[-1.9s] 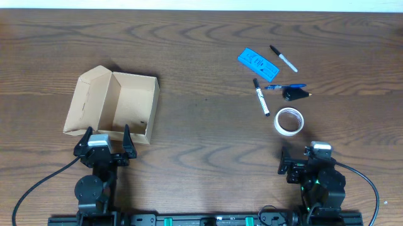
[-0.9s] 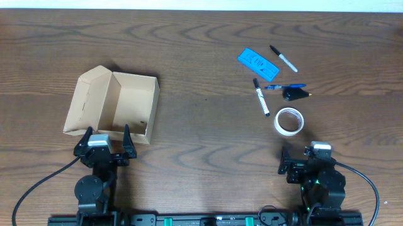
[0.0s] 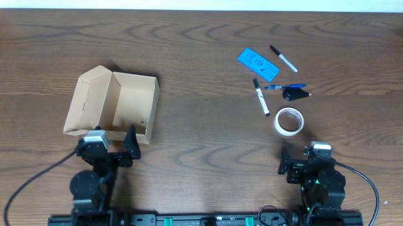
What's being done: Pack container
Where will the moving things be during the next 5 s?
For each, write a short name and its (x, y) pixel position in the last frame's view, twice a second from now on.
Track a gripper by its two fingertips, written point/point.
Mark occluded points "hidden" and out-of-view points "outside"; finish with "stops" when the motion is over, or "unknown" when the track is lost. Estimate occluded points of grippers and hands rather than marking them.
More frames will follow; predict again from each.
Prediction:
open cardboard box: (113, 105) (113, 105) (113, 105) (113, 105) (150, 88) (196, 83) (207, 89) (204, 92) (201, 95) stops
robot's left gripper: (100, 127)/(131, 126) (107, 101)/(139, 101) (132, 102)/(162, 107) (144, 109)/(158, 111) (178, 95)/(178, 96) (210, 123)/(210, 123) (205, 114)/(204, 124) (205, 96)/(209, 127) (157, 90)/(187, 104) (154, 102)/(180, 102) (166, 104)/(179, 103)

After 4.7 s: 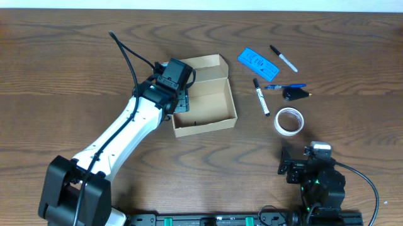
robot's left gripper: (157, 100)/(180, 99) (170, 104)/(175, 104) (169, 102)/(169, 102) (152, 98)/(174, 98) (137, 96)/(169, 96) (106, 138)/(144, 143) (107, 151)/(144, 162) stops
robot's right gripper: (284, 148)/(315, 150) (284, 148)/(315, 150) (284, 148)/(315, 150) (284, 148)/(315, 150) (284, 148)/(315, 150) (284, 148)/(315, 150) (284, 148)/(315, 150) (284, 138)/(314, 141) (284, 129)/(304, 136) (277, 97)/(305, 100) (277, 57)/(307, 50)

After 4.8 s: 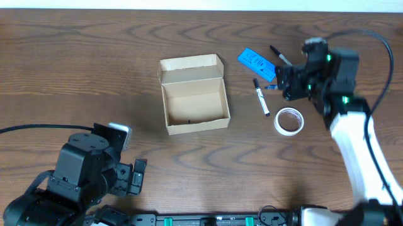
blue whiteboard eraser: (258, 64) (258, 64) (258, 64) (258, 64) (258, 64) (258, 65) (258, 63) (253, 53) (232, 48) (212, 65) (196, 93)
robot's right gripper: (276, 68)/(306, 65) (274, 52)/(302, 41) (251, 60)/(272, 45) (247, 69)/(267, 54) (250, 70)/(266, 58) (252, 69)/(264, 60) (253, 66)/(263, 58) (249, 59)/(260, 52) (231, 38)/(243, 28) (186, 83)/(193, 68) (188, 110)/(190, 94)

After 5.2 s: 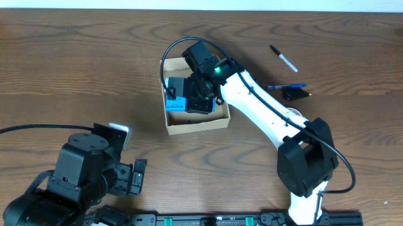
blue whiteboard eraser: (190, 104) (193, 112) (191, 114) stops
robot's right gripper: (188, 111)/(189, 95) (192, 119)/(192, 104) (190, 122)/(190, 105) (188, 123)/(189, 100) (195, 88)/(203, 60) (230, 65)/(250, 44) (254, 88)/(282, 71) (272, 119)/(303, 115) (294, 110)/(321, 113) (293, 115)/(312, 117) (295, 114)/(308, 115)

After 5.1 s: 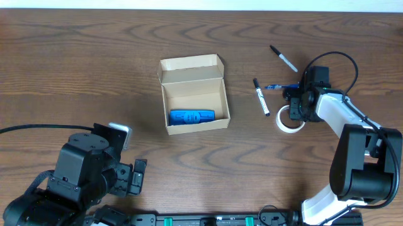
white tape roll: (291, 119) (289, 114) (261, 85) (230, 68) (199, 92) (206, 100) (207, 103) (208, 106) (212, 108) stops
robot's right gripper: (296, 114)/(307, 115) (301, 116)/(302, 116) (302, 76)/(303, 76) (233, 60)/(234, 59) (209, 89)/(210, 89) (217, 97)/(218, 97) (219, 99)/(220, 99) (219, 103)/(220, 103) (213, 104)/(225, 101) (209, 79)/(223, 77) (276, 65)/(291, 69)

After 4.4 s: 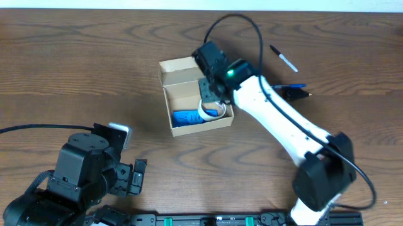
robot's right gripper: (207, 90)/(221, 88) (264, 61)/(279, 63) (280, 89)/(304, 104) (283, 85)/(298, 109) (291, 87)/(300, 110) (293, 80)/(302, 104) (289, 86)/(297, 105) (289, 86)/(296, 102) (289, 86)/(295, 101) (288, 89)/(294, 104) (289, 92)/(293, 103)

